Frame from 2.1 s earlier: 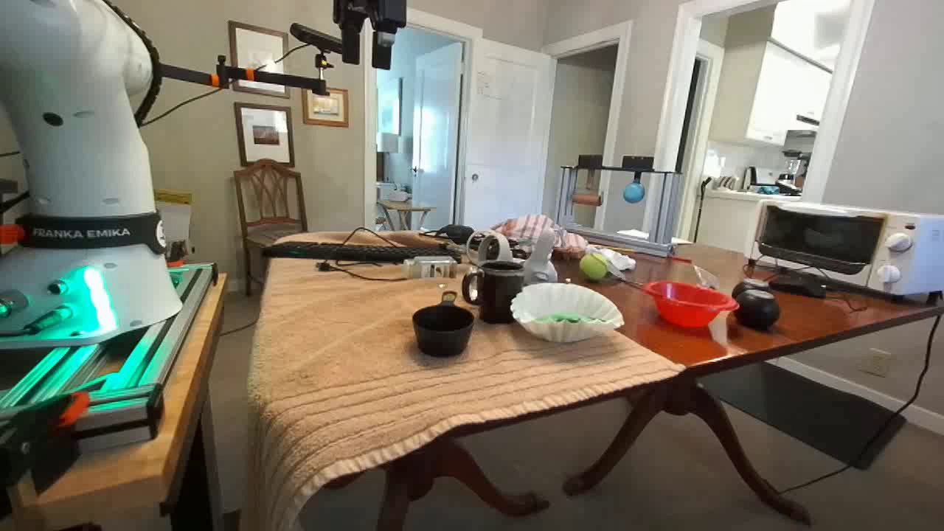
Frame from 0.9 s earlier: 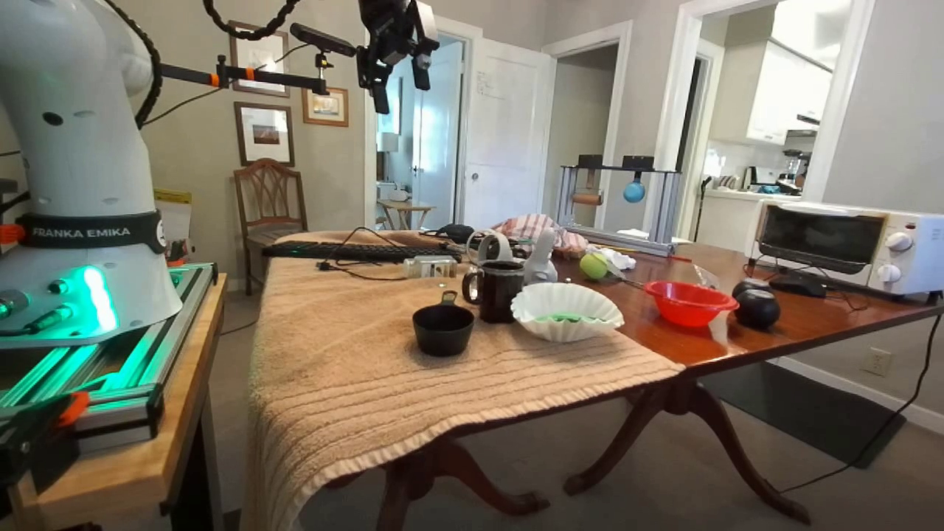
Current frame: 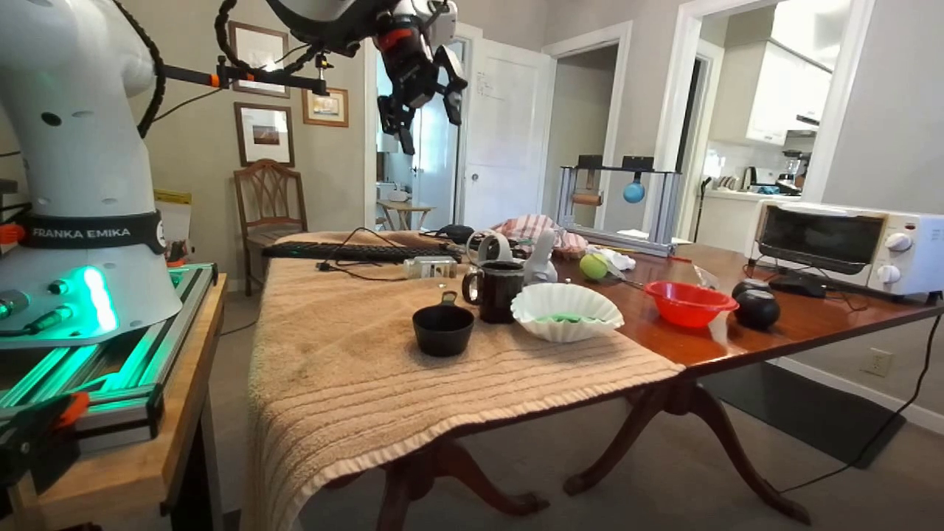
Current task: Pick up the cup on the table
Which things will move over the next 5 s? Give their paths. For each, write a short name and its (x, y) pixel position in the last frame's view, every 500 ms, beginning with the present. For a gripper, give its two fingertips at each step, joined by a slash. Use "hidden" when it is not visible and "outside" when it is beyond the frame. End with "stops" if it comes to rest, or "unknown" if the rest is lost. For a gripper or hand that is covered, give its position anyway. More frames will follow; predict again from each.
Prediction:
gripper: (456, 124)/(413, 152) (483, 202)/(436, 221) (496, 235)/(453, 251) (496, 242)/(453, 258) (492, 251)/(450, 267) (500, 251)/(460, 269) (505, 260)/(464, 278) (502, 270)/(484, 278) (492, 269)/(488, 271) (505, 261)/(501, 262) (494, 269)/(490, 270)

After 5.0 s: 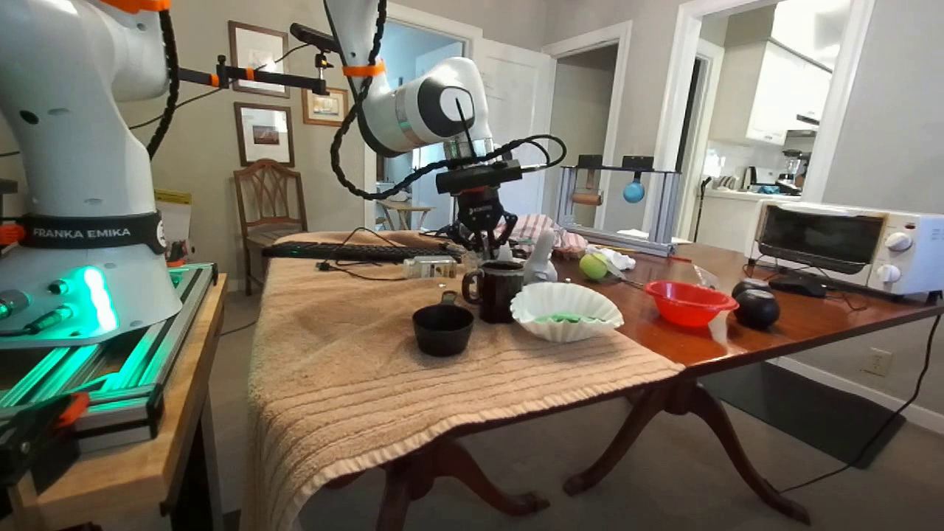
gripper: (494, 269)/(490, 270) (471, 259)/(467, 259) (467, 261)/(462, 261) (470, 273)/(466, 273) (475, 282)/(464, 281) (484, 270)/(449, 265) (492, 240)/(448, 238) (503, 231)/(464, 234) (509, 238)/(478, 241) stops

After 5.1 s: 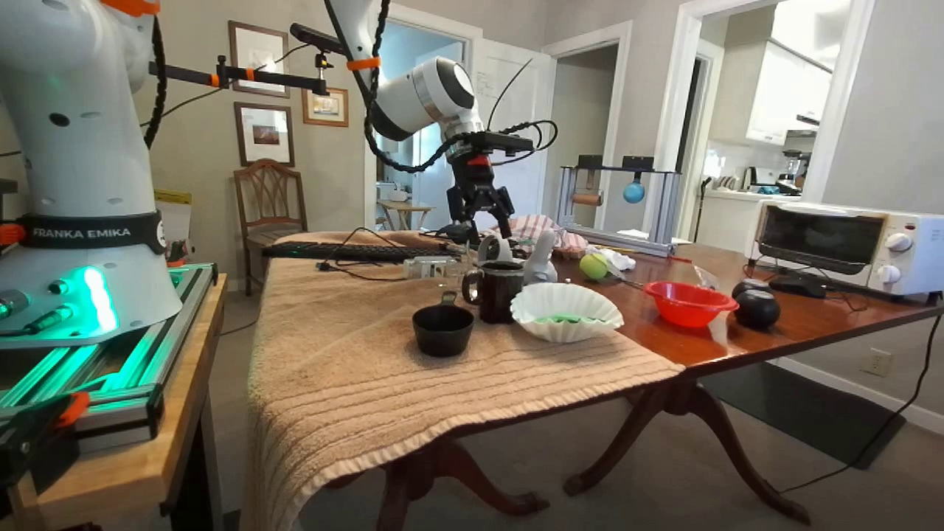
gripper: (507, 237)/(477, 241) (511, 240)/(488, 242) (515, 258)/(500, 259) (511, 264)/(500, 266) (509, 274)/(497, 276) (512, 280)/(506, 282) (513, 280)/(510, 281) (514, 248)/(511, 249) (513, 216)/(508, 217) (503, 206)/(496, 207) (494, 209)/(493, 209)

